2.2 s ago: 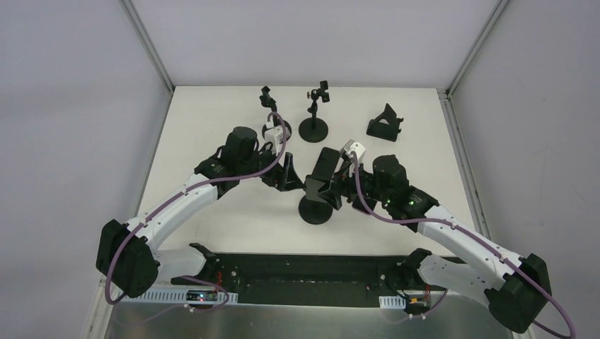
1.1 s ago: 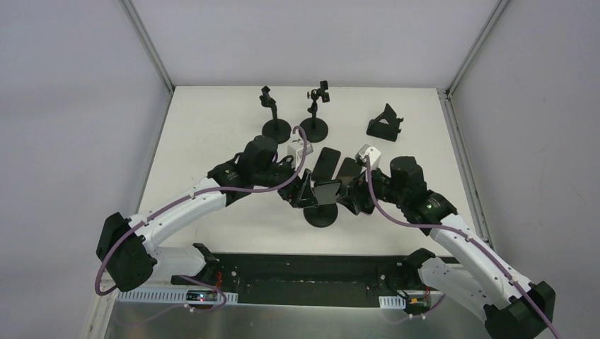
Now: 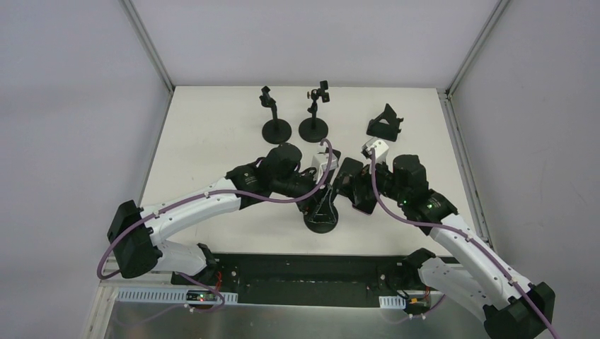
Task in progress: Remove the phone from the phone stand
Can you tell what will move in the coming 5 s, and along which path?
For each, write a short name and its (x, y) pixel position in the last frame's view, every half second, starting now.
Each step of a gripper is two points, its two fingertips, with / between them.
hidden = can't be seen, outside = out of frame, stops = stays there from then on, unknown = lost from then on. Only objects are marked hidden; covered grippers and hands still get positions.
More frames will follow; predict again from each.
robot's left gripper: (329, 206)/(336, 220) (331, 207)/(339, 221) (328, 202)/(335, 219) (308, 188)/(324, 210) (310, 180)/(328, 203) (315, 177)/(333, 202) (318, 181)/(334, 206) (319, 181)/(334, 207) (323, 182)/(337, 208) (317, 178)/(335, 203) (319, 177)/(337, 200)
robot's right gripper: (340, 186)/(358, 171) (334, 186)/(350, 171) (341, 182)/(360, 168) (347, 183)/(367, 171) (343, 185)/(362, 178) (337, 198)/(351, 191) (330, 204)/(342, 197) (331, 201)/(346, 195) (341, 193)/(360, 189) stops

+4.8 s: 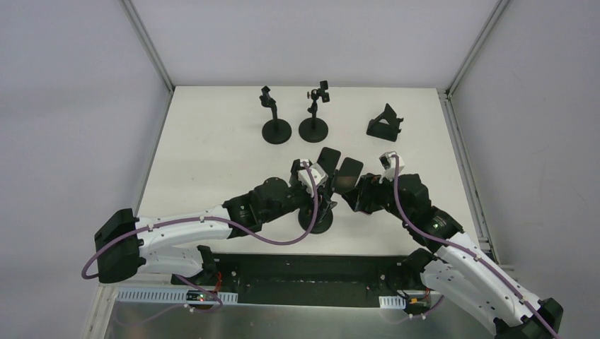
black smartphone: (330, 185) (330, 185) (329, 185) (333, 185) (340, 186) (345, 191) stops
black round-base phone stand: (318, 206) (317, 206) (317, 204) (320, 203) (325, 204) (331, 206) stops
robot's left gripper: (318, 176)/(337, 200) (320, 179)/(337, 200) (322, 182)/(334, 196) (328, 185)/(338, 201) (337, 187)/(344, 204) (345, 188)/(349, 206) (343, 189)/(349, 215) (341, 188)/(347, 215) (339, 182)/(347, 209) (343, 176)/(352, 204) (345, 182)/(350, 198)
robot's right gripper: (343, 194)/(362, 190) (343, 193)/(363, 189) (344, 193)/(364, 188) (346, 193)/(365, 184) (347, 192)/(365, 180) stops

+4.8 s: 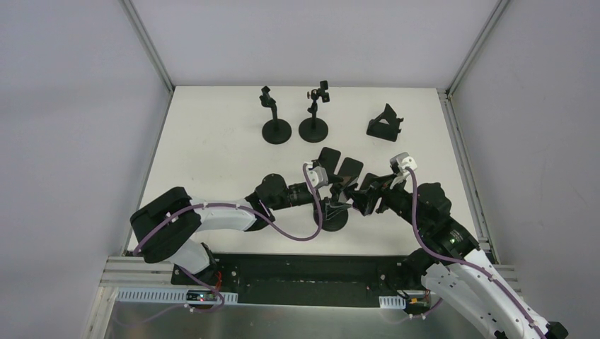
black smartphone: (346, 190) (344, 185) (343, 185) (336, 190) (333, 195) stops
black round-base phone stand: (334, 207) (332, 204) (331, 204) (325, 206) (323, 207) stops
robot's left gripper: (343, 178)/(351, 202) (343, 179)/(348, 192) (343, 180)/(347, 195) (334, 187)/(337, 201) (327, 188)/(332, 213) (319, 184)/(326, 211) (288, 195)/(304, 215) (264, 186)/(287, 199) (272, 176)/(294, 194) stops
robot's right gripper: (349, 191)/(368, 180) (348, 195)/(368, 180) (346, 195)/(366, 179) (347, 193)/(367, 178) (346, 194)/(366, 179) (345, 193)/(365, 178) (343, 196)/(362, 179) (344, 194)/(364, 178) (345, 198)/(364, 179) (328, 192)/(347, 168) (321, 196)/(340, 170)

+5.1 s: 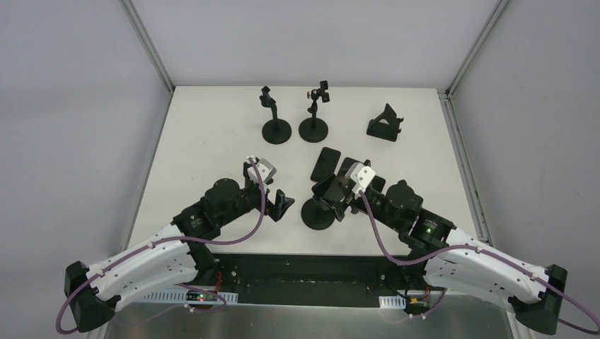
robot's left gripper: (273, 178)/(294, 198) (273, 178)/(294, 198) (273, 179)/(294, 199) (287, 182)/(304, 204) (308, 183)/(318, 211) (314, 188)/(323, 214) (320, 191)/(328, 219) (321, 189)/(329, 215) (323, 190)/(330, 211) (327, 193)/(332, 209) (329, 193)/(333, 209)
robot's right gripper: (320, 197)/(339, 171) (313, 194)/(334, 170) (310, 188)/(333, 167) (315, 187)/(334, 171) (314, 189)/(331, 175) (314, 198)/(328, 181) (313, 200)/(326, 182) (312, 200)/(326, 181) (313, 198)/(326, 181) (314, 197)/(328, 180) (317, 193)/(331, 176)

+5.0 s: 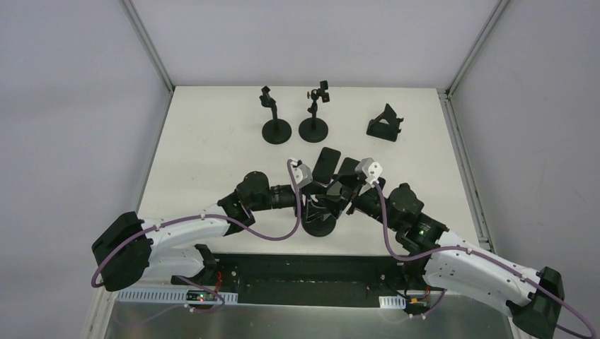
black smartphone: (336, 194) (336, 189) (336, 187) (336, 190) (340, 196) (341, 202) (341, 222) (342, 231) (337, 225) (321, 204) (298, 172)
black round-base phone stand: (321, 210) (321, 207) (320, 206) (320, 206) (322, 211) (322, 211) (315, 206) (305, 198) (282, 187) (261, 186) (247, 191)
robot's left gripper: (329, 193)/(333, 209) (329, 191)/(333, 207) (328, 188)/(333, 205) (329, 192)/(332, 209) (331, 198)/(332, 215) (330, 196)/(332, 213) (322, 186)/(328, 202) (309, 177)/(317, 192) (280, 164)/(292, 175) (254, 164)/(269, 173) (238, 171)/(254, 179)
robot's right gripper: (317, 193)/(332, 176) (323, 190)/(334, 172) (320, 187)/(331, 169) (325, 194)/(332, 175) (330, 205)/(333, 185) (331, 211)/(332, 190) (334, 227)/(330, 205) (336, 235)/(330, 213) (329, 222)/(329, 201) (310, 187)/(322, 179) (286, 153)/(306, 155)

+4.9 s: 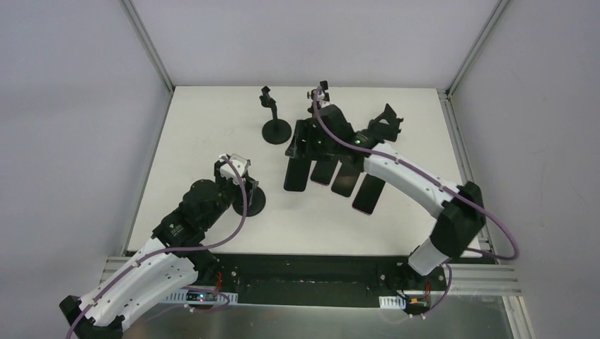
black round-base phone stand: (247, 191) (245, 192) (245, 192) (245, 192) (245, 192) (245, 191) (242, 179) (240, 150) (241, 144) stops
robot's left gripper: (240, 170)/(256, 179) (236, 172)/(252, 180) (237, 171)/(253, 180) (237, 171)/(253, 179) (237, 171)/(253, 179) (239, 170)/(255, 178) (233, 156)/(250, 162) (226, 125)/(243, 128) (226, 115)/(251, 120) (212, 122)/(240, 121) (209, 157)/(237, 155)
robot's right gripper: (288, 153)/(307, 154) (286, 158)/(305, 159) (290, 156)/(309, 158) (291, 160)/(309, 163) (291, 160)/(310, 163) (288, 160)/(310, 162) (288, 134)/(311, 138) (315, 161)/(339, 164) (326, 165)/(351, 170) (329, 166)/(357, 170) (347, 162)/(375, 168)

